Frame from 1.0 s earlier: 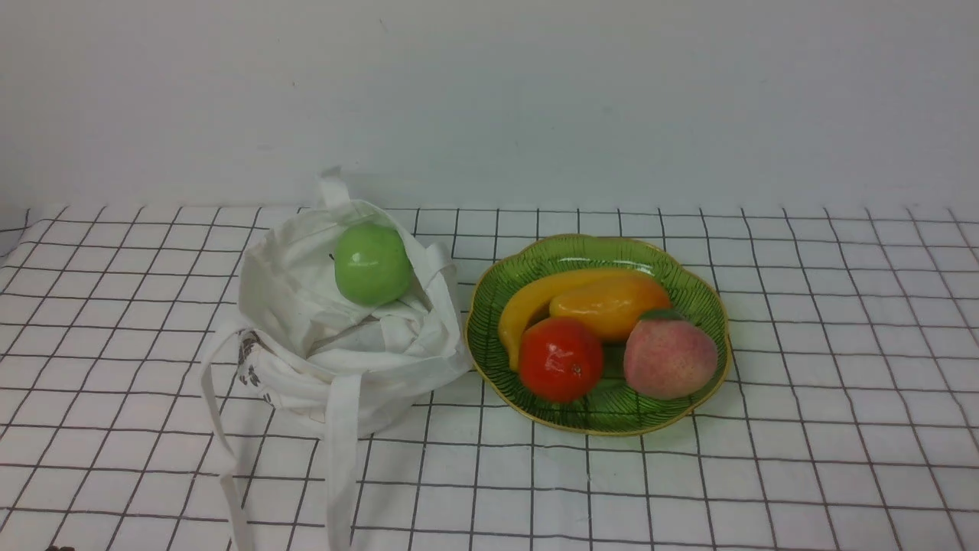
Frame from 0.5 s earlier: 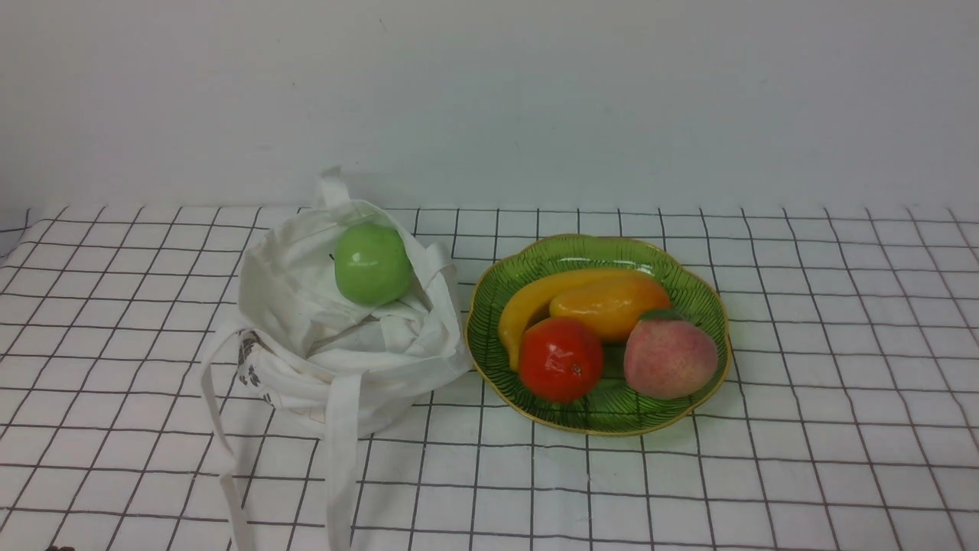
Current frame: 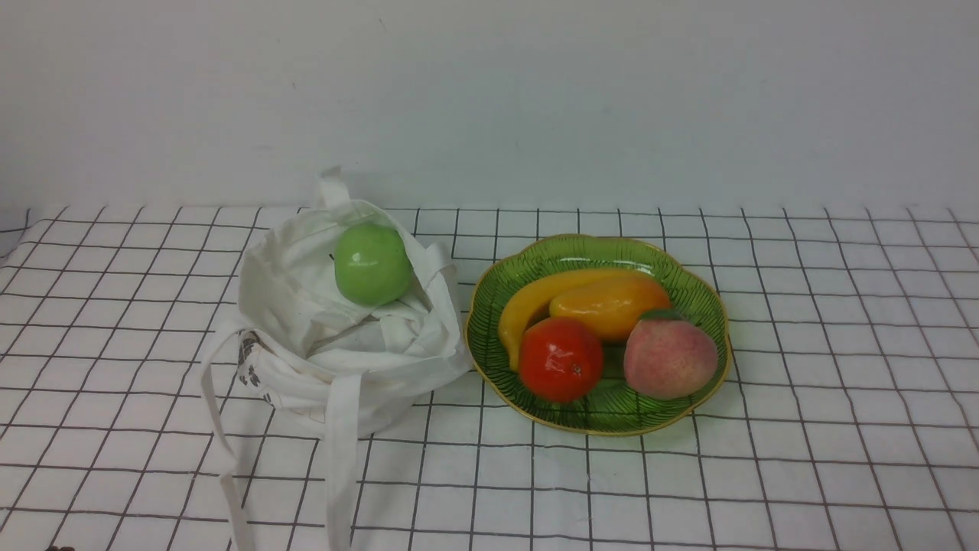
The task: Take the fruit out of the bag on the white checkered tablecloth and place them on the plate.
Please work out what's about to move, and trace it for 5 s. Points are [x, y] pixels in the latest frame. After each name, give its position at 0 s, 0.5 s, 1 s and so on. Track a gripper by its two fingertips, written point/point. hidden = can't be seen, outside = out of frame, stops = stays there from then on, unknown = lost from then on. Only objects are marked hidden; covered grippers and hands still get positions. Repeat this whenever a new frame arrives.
green apple: [373, 265] [373, 265] [373, 265] [373, 265] [373, 265] [373, 265] [381, 271] [378, 275] [364, 187] [499, 252] [609, 306]
red tomato: [561, 360] [561, 360] [561, 360] [561, 360] [561, 360] [561, 360] [561, 360] [561, 360] [561, 360] [552, 366] [544, 370]
robot's left gripper: outside outside [133, 527]/[133, 527] [179, 377]/[179, 377] [295, 291]/[310, 288] [318, 247]/[384, 250] [346, 275]/[403, 262] [351, 276]/[396, 271] [331, 183]/[382, 183] [568, 252]/[619, 261] [564, 270]/[635, 288]

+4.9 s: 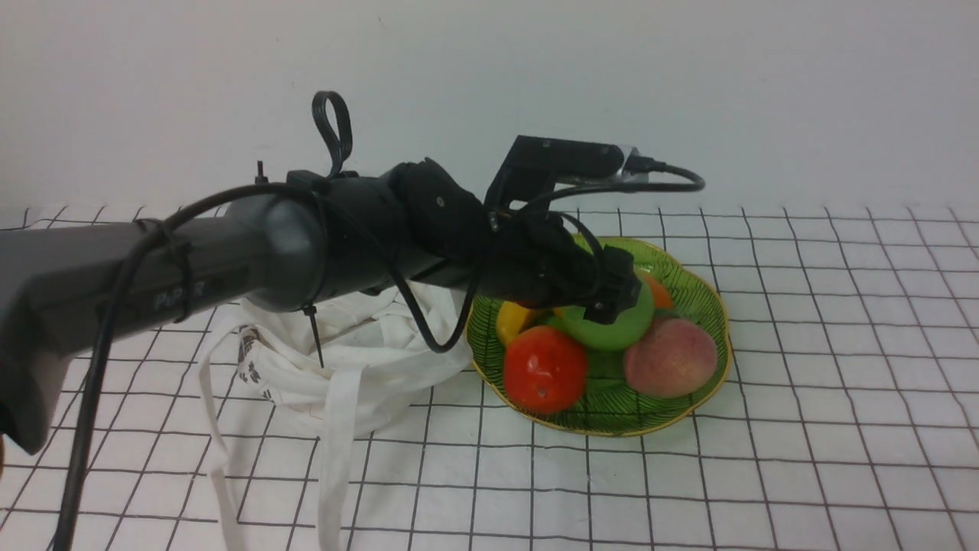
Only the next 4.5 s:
robot's left gripper: [565, 275]/[636, 293] [545, 217]/[576, 216] [324, 294]/[324, 294] [266, 483]/[266, 483] [225, 499]/[225, 499] outside outside outside stops

